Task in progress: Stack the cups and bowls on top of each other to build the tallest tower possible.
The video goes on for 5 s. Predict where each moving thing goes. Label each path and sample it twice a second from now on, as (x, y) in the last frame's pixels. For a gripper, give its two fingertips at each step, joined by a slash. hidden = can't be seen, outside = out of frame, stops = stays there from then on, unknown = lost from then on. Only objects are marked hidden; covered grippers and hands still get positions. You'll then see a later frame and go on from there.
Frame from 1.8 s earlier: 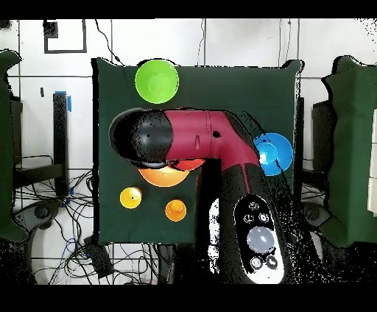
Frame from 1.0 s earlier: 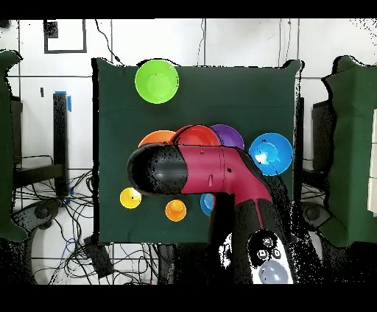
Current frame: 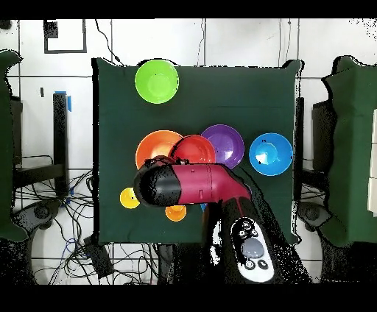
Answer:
red bowl: (193, 159) (189, 163) (178, 165) (173, 166) (177, 165) (179, 163) (181, 163) (177, 161) stops
gripper: (168, 163)/(168, 163) (163, 167)/(163, 167) (147, 171)/(147, 171) (149, 170)/(149, 170) (153, 168)/(153, 168) (157, 168)/(157, 168) (159, 167)/(159, 167) (153, 165)/(165, 165) (153, 163)/(165, 163) stops

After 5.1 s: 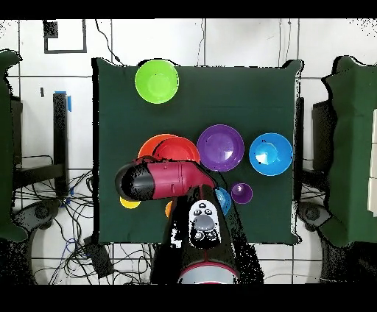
red bowl: (177, 161) (170, 161) (166, 161) stops
gripper: (152, 161)/(164, 161) (145, 155)/(157, 155) (142, 149)/(154, 150) (143, 147)/(155, 147) (151, 137)/(163, 138) (160, 122)/(172, 123) (161, 112)/(174, 113) (161, 106)/(174, 108) (163, 96)/(176, 97) (164, 91)/(177, 92) (164, 89)/(177, 90)

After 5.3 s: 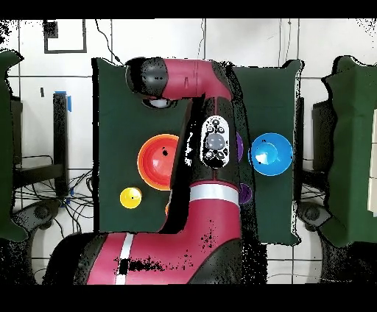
gripper: (165, 90)/(177, 91) (170, 86)/(182, 88) (175, 85)/(187, 87) (175, 84)/(188, 87) (176, 82)/(188, 84) (176, 78)/(188, 80) (176, 76)/(188, 78) (175, 79)/(187, 81) (175, 77)/(187, 79) (177, 71)/(189, 73) (178, 66)/(191, 68)

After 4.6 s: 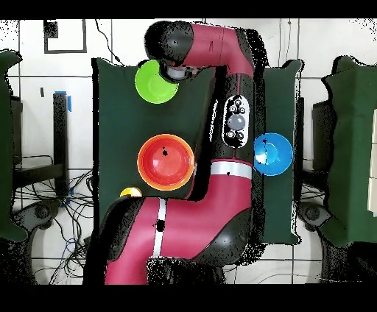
gripper: (177, 70)/(190, 72) (179, 65)/(191, 67) (179, 66)/(191, 68) (178, 69)/(190, 71) (178, 76)/(189, 78) (175, 84)/(186, 86) (165, 84)/(177, 86) (165, 82)/(176, 84) (167, 80)/(178, 82) stops

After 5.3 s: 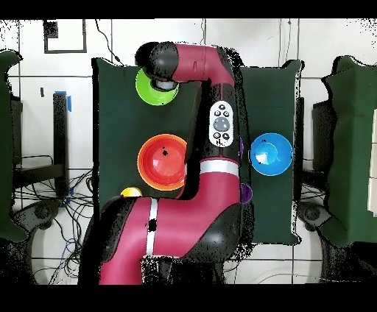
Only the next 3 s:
gripper: (167, 74)/(178, 76) (170, 71)/(181, 73) (180, 71)/(191, 73) (179, 71)/(191, 73) (178, 71)/(190, 73) (177, 74)/(188, 77) (175, 79)/(186, 81)

